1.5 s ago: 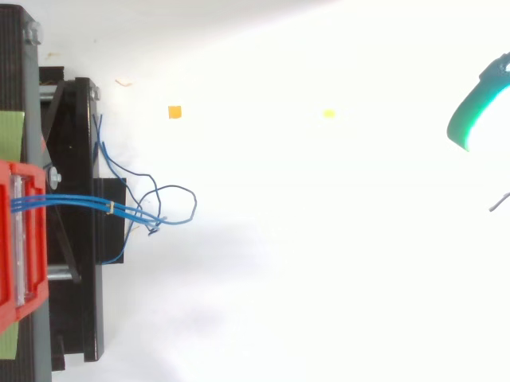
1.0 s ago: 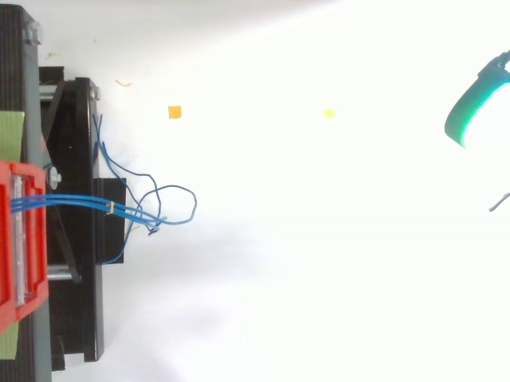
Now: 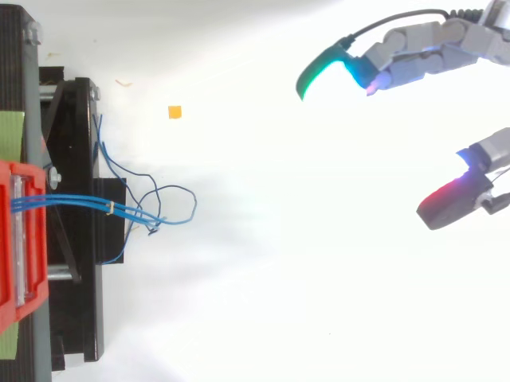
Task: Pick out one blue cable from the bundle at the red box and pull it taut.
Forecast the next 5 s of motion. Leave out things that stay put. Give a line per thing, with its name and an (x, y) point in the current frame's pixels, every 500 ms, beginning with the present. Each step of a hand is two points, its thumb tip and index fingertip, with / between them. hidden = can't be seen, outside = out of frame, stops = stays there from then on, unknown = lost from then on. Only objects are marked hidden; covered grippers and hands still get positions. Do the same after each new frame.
blue cable: (151, 216) (151, 216) (151, 216) (150, 212) (147, 206) (147, 204) (150, 209) (154, 209) (156, 203) (154, 198) (152, 192)
blue cable: (131, 210) (131, 211) (131, 212) (129, 216) (127, 221) (126, 223) (126, 223) (126, 221) (126, 217) (127, 209) (127, 201)
robot hand: (418, 207)/(304, 100) (328, 214)/(238, 123) (239, 221)/(173, 147) (192, 241)/(134, 179) (156, 264)/(102, 214) (136, 286)/(88, 247) (137, 281)/(93, 259) (135, 270)/(92, 260) (134, 257)/(92, 254) (135, 247)/(96, 247) (136, 236)/(100, 240)

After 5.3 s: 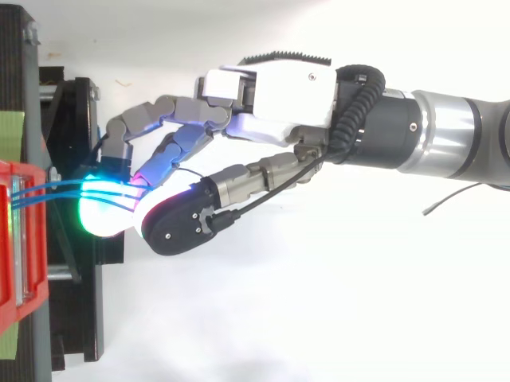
blue cable: (151, 189) (153, 186) (155, 183) (155, 183) (155, 178) (157, 183) (157, 192) stops
blue cable: (127, 197) (128, 194) (129, 192) (129, 191) (129, 196) (128, 235) (127, 235) (127, 229) (127, 236) (126, 245) (124, 251)
blue cable: (121, 206) (123, 205) (124, 203) (124, 201) (124, 201) (123, 241) (123, 248) (123, 244) (123, 246) (121, 252) (121, 255)
robot hand: (137, 230)/(103, 236) (129, 211)/(105, 236) (122, 191)/(107, 235) (123, 199)/(109, 233) (129, 211)/(109, 229) (150, 249)/(122, 239) (155, 260)/(120, 243) (139, 233)/(111, 241) (154, 260)/(110, 240) (160, 271)/(106, 241) (140, 241)/(105, 242)

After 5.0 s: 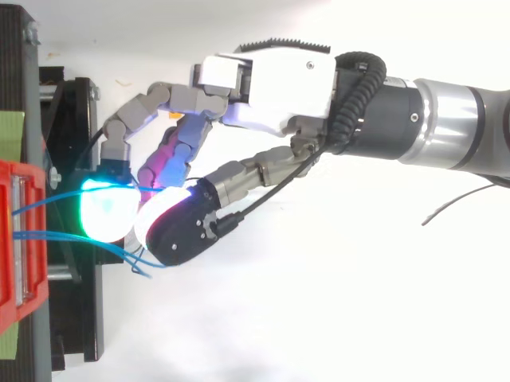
blue cable: (155, 189) (151, 185) (152, 187) (153, 189) (154, 189) (156, 187) (158, 186) (156, 178) (155, 170) (153, 165) (152, 160)
blue cable: (124, 251) (129, 248) (129, 248) (129, 248) (129, 246) (130, 244) stops
blue cable: (121, 255) (123, 248) (123, 248) (123, 248) (123, 246) (124, 243) stops
robot hand: (140, 241)/(105, 242) (131, 200)/(98, 236) (130, 207)/(96, 236) (129, 214)/(95, 236) (132, 215)/(104, 234) (139, 212)/(121, 232) (145, 208)/(138, 229) (142, 199)/(133, 220) (139, 189)/(128, 211) (138, 185)/(125, 204) (137, 182)/(123, 197)

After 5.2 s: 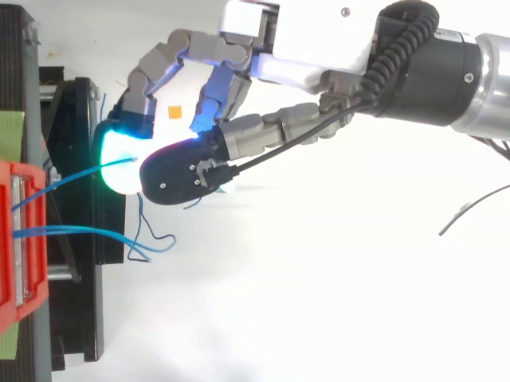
blue cable: (151, 158) (159, 182) (164, 195) (167, 204) (167, 194) (174, 190) (175, 189) (175, 191) (177, 196) (185, 200) (204, 210)
blue cable: (131, 242) (131, 243) (130, 247) (129, 251) (129, 249) (127, 245) (127, 244) (127, 244) (127, 240) (128, 224) (133, 226)
blue cable: (124, 241) (124, 242) (124, 245) (124, 248) (124, 247) (124, 245) (124, 244) (124, 244) (124, 241) (125, 226) (128, 229)
robot hand: (137, 181)/(123, 194) (150, 203)/(140, 215) (159, 214)/(152, 227) (167, 221)/(159, 234) (166, 209)/(158, 226) (176, 205)/(167, 221) (176, 203)/(167, 220) (176, 204)/(167, 222) (181, 209)/(173, 226) (206, 210)/(198, 225) (248, 216)/(238, 229)

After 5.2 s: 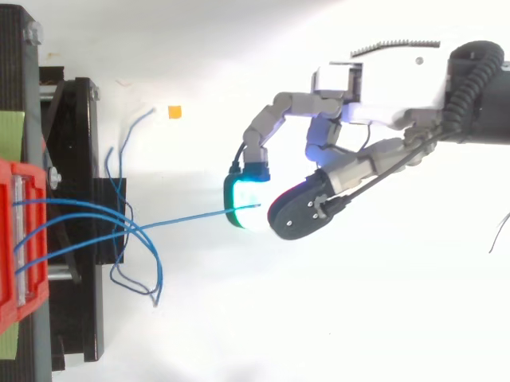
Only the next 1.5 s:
robot hand: (265, 219)/(254, 231) (266, 216)/(255, 227) (266, 212)/(255, 224) (267, 209)/(256, 220)

